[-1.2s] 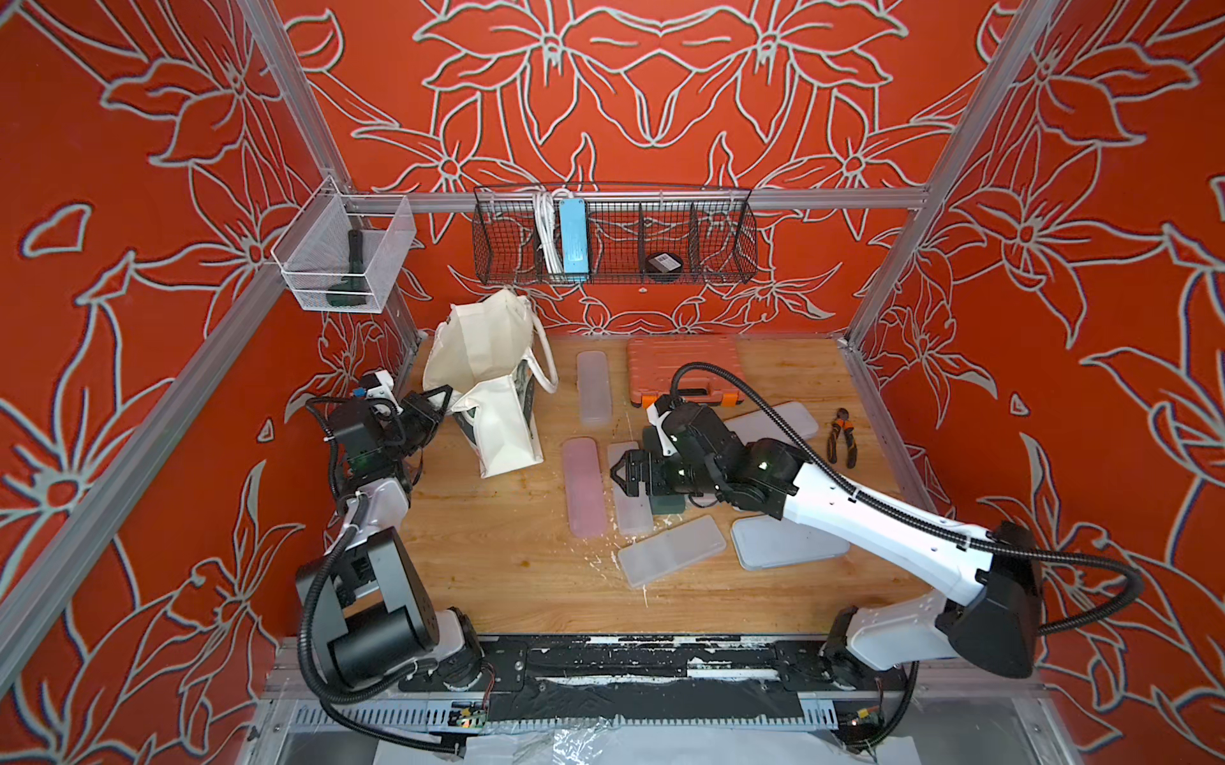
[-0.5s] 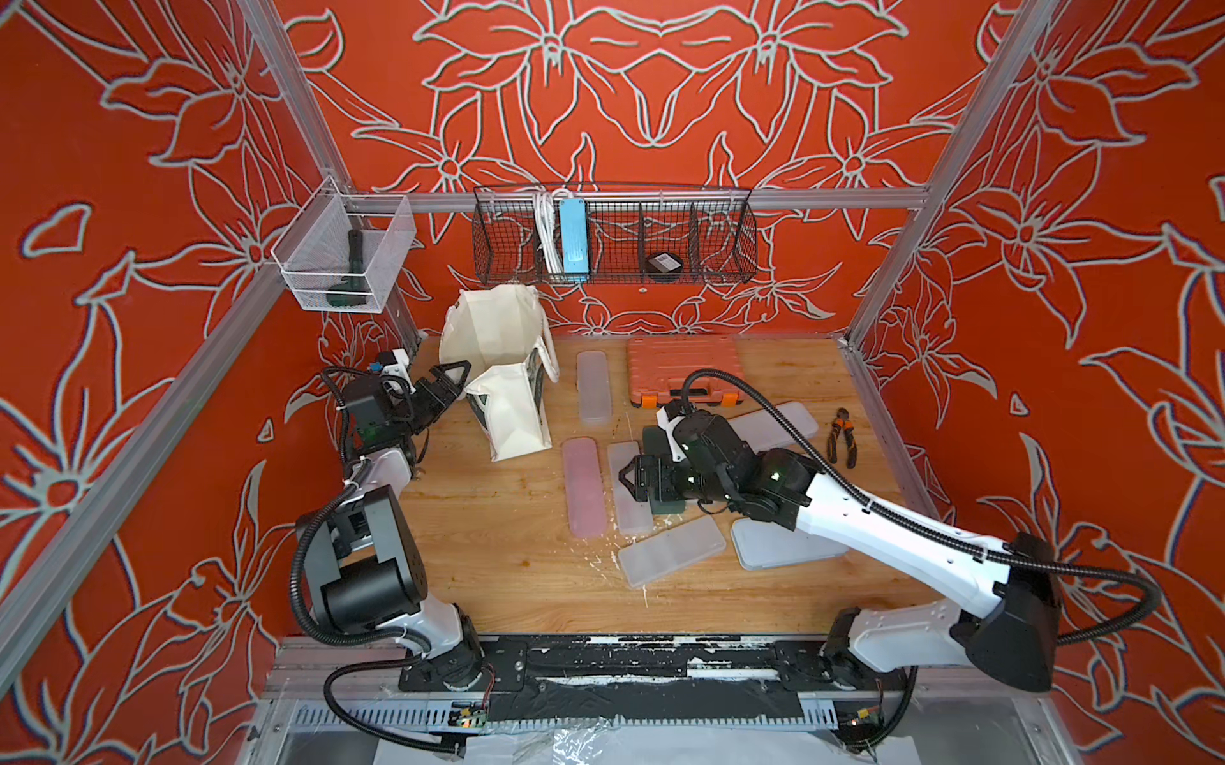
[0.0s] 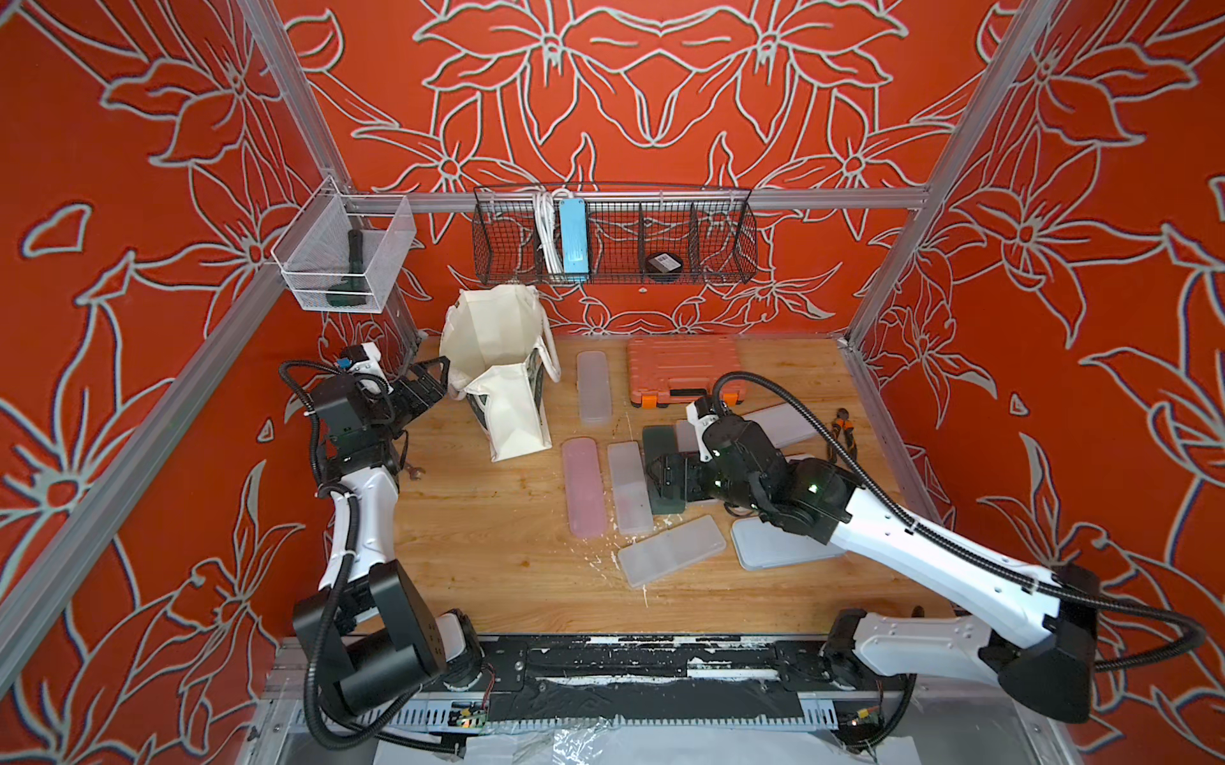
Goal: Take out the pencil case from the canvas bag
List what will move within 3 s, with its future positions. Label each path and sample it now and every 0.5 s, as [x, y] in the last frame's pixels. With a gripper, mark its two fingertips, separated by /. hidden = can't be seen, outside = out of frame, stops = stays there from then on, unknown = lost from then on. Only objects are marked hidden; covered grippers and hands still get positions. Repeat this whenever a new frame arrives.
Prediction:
robot's left gripper: [416, 376]/[447, 361] [433, 424]/[473, 419] [467, 449]/[505, 451] [476, 449]/[516, 452] stops
robot's right gripper: [646, 467]/[690, 464] [714, 448]/[764, 446] [761, 457]/[812, 460] [787, 446]/[837, 452] [788, 447]/[837, 453] [775, 447]/[823, 448] [773, 447]/[820, 447]

